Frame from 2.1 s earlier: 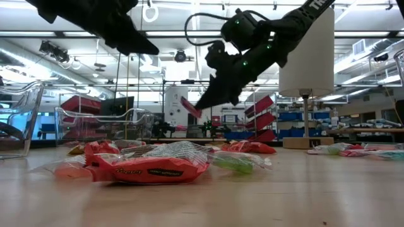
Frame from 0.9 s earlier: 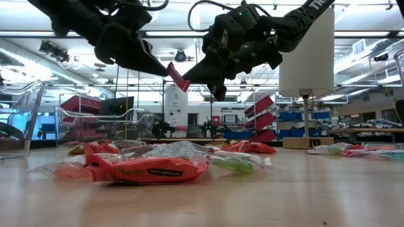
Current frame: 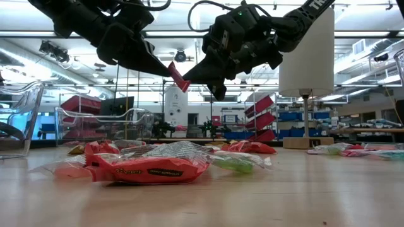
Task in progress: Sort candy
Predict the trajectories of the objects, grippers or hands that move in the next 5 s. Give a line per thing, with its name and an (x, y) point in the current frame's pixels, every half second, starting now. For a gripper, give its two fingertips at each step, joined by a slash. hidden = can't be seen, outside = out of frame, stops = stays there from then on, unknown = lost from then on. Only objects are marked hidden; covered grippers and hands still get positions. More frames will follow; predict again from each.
pink wrapped candy: (179, 77) (179, 77) (160, 71) (141, 65) (121, 65) (105, 74) (90, 82) (84, 85) (86, 90) (87, 95) (89, 106)
robot's left gripper: (171, 74)/(170, 74) (170, 73)/(170, 73) (161, 69)/(161, 69) (136, 60)/(136, 60) (114, 61)/(114, 61) (98, 71)/(98, 71) (83, 78)/(83, 78) (77, 79)/(77, 79) (81, 80)/(81, 80) (85, 89)/(85, 89) (85, 101)/(85, 101)
robot's right gripper: (183, 77)/(183, 77) (184, 76)/(184, 80) (188, 83)/(189, 90) (196, 93)/(197, 97) (198, 97)/(200, 101) stops

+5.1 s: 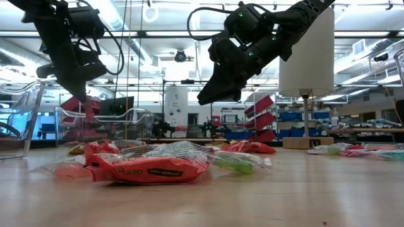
pink wrapped candy: (89, 108) (89, 109) (89, 109) (89, 109) (87, 111) (85, 117) (85, 119) (85, 120) (85, 120) (85, 125) (85, 125)
robot's left gripper: (84, 101)/(84, 101) (84, 101)/(84, 101) (84, 101)/(84, 101) (84, 101)/(84, 101) (83, 104)/(83, 104) (82, 110)/(82, 110) (82, 112)/(82, 112) (82, 112)/(82, 112) (81, 113)/(81, 113) (82, 119)/(82, 119) (82, 119)/(82, 119)

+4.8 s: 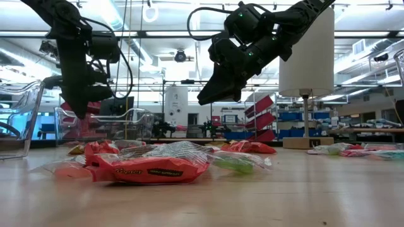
pink wrapped candy: (85, 125) (85, 125) (85, 125) (85, 125) (81, 137) (78, 144) stops
robot's left gripper: (82, 119)/(82, 119) (82, 119)/(82, 119) (82, 118)/(83, 119) (82, 118)/(83, 119) (81, 118)/(83, 119) (89, 110)/(92, 111) (104, 91)/(107, 92) (119, 68)/(121, 67) (125, 62)/(126, 61) stops
robot's right gripper: (198, 98)/(200, 101) (198, 98)/(200, 101) (198, 98)/(200, 101) (198, 98)/(200, 101) (198, 98)/(200, 101) (198, 97)/(199, 101) (210, 94)/(211, 98) (240, 113)/(242, 115) (231, 110)/(235, 111) (231, 126)/(233, 125) (235, 138)/(237, 136)

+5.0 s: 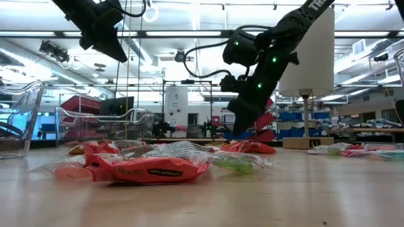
pink wrapped candy: (232, 145) (232, 145) (231, 142) (226, 130) (220, 117) (198, 77) (190, 50) (190, 43) stops
robot's left gripper: (125, 61)/(127, 61) (125, 61)/(127, 61) (125, 61)/(126, 61) (126, 61)/(127, 60) (129, 58)/(131, 57) (154, 53)/(154, 52) (172, 43)/(170, 42) (180, 46)/(178, 46) (180, 41)/(177, 41) (182, 41)/(177, 40) (185, 41)/(178, 41)
robot's right gripper: (235, 138)/(237, 136) (235, 144)/(239, 142) (234, 150)/(237, 149) (234, 148)/(235, 148) (223, 120)/(223, 120) (193, 73)/(193, 74) (188, 44)/(188, 45) stops

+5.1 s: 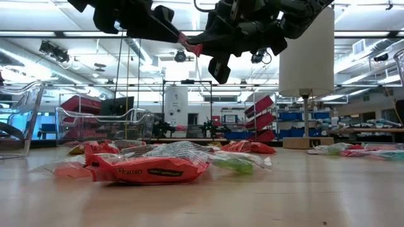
pink wrapped candy: (191, 45) (191, 45) (191, 47) (169, 40) (142, 45) (121, 76) (108, 104) (106, 120) (106, 124) (107, 125) (107, 129)
robot's left gripper: (185, 40)/(177, 40) (184, 39)/(178, 39) (182, 42)/(182, 42) (158, 32)/(158, 32) (136, 39)/(136, 39) (116, 70)/(116, 70) (106, 99)/(106, 99) (104, 112)/(104, 112) (105, 116)/(105, 117) stops
robot's right gripper: (189, 43)/(188, 44) (188, 44)/(188, 45) (189, 41)/(188, 48) (193, 44)/(192, 55) (194, 54)/(192, 64) (194, 57)/(193, 66) (194, 64)/(193, 73) stops

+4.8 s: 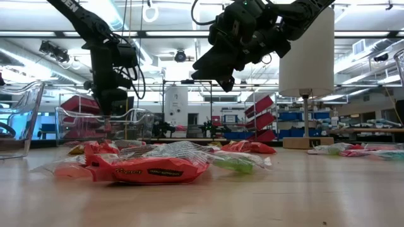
pink wrapped candy: (107, 125) (107, 135) (106, 143) stops
gold wrapped candy: (215, 146) (215, 146) (215, 146) (215, 146) (215, 146) (215, 146) (215, 146) (215, 146) (215, 146) (209, 136) (204, 126)
robot's left gripper: (107, 116)/(107, 116) (106, 115)/(108, 117) (106, 115)/(108, 117) (112, 113)/(115, 114) (134, 89)/(136, 91) (166, 58)/(169, 57) (171, 51)/(173, 50) (166, 56)/(167, 55) (165, 57)/(167, 56) (165, 57)/(167, 56) (164, 65)/(161, 61)
robot's right gripper: (194, 66)/(193, 74) (194, 66)/(193, 74) (193, 67)/(193, 75) (196, 85)/(197, 90) (211, 106)/(215, 107) (208, 114)/(211, 114) (209, 126)/(211, 125) (216, 144)/(220, 140) (217, 146)/(220, 143) (219, 146)/(219, 146) (196, 103)/(196, 103)

